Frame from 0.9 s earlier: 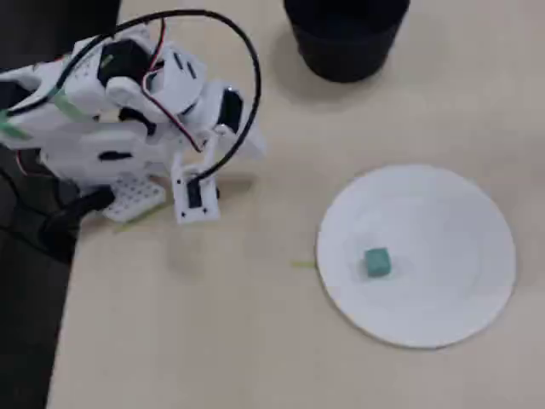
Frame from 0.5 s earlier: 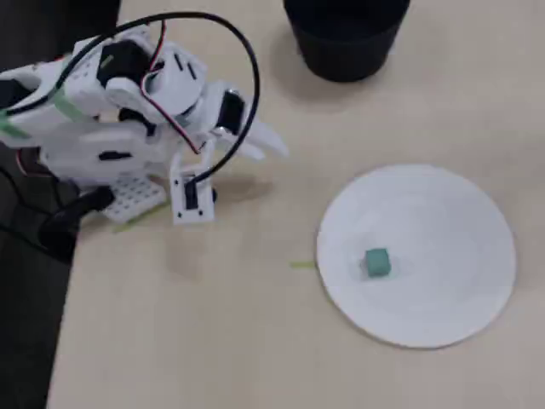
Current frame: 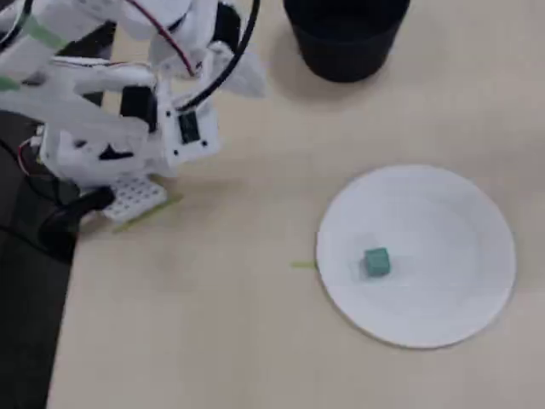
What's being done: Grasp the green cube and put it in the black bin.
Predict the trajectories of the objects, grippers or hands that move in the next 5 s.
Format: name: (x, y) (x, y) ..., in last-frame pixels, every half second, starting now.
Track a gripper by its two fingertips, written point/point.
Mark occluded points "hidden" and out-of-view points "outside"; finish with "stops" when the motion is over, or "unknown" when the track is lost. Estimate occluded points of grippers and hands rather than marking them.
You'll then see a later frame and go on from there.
green cube: (377, 262) (377, 262) hidden (377, 262) (377, 262) (377, 262) (380, 264) (389, 258) (407, 212) (417, 50) hidden
white robot gripper: (265, 89)/(259, 95) (347, 102)/(320, 112) (372, 175)/(337, 184) (388, 238)/(351, 247) (400, 251)/(359, 261) (398, 266)/(363, 268) (396, 266)/(367, 268) (404, 258)/(377, 262) (425, 211)/(398, 219) (437, 51)/(419, 63) outside

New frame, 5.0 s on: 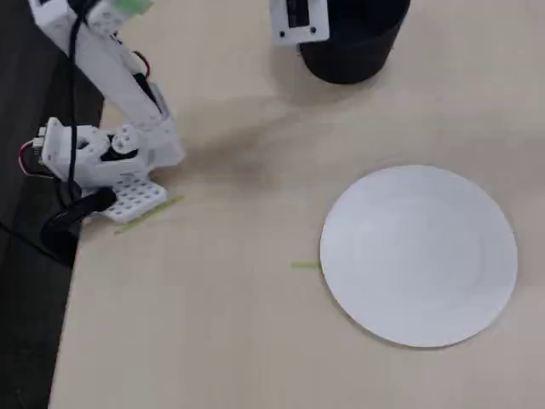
white robot gripper: outside outside outside (368, 16)/(324, 15) (365, 13)/(326, 17) (355, 77)/(333, 86) (324, 118)/(316, 126) (294, 124)/(289, 130) (286, 141)/(281, 147) (284, 147)/(279, 152) (284, 147)/(279, 153)

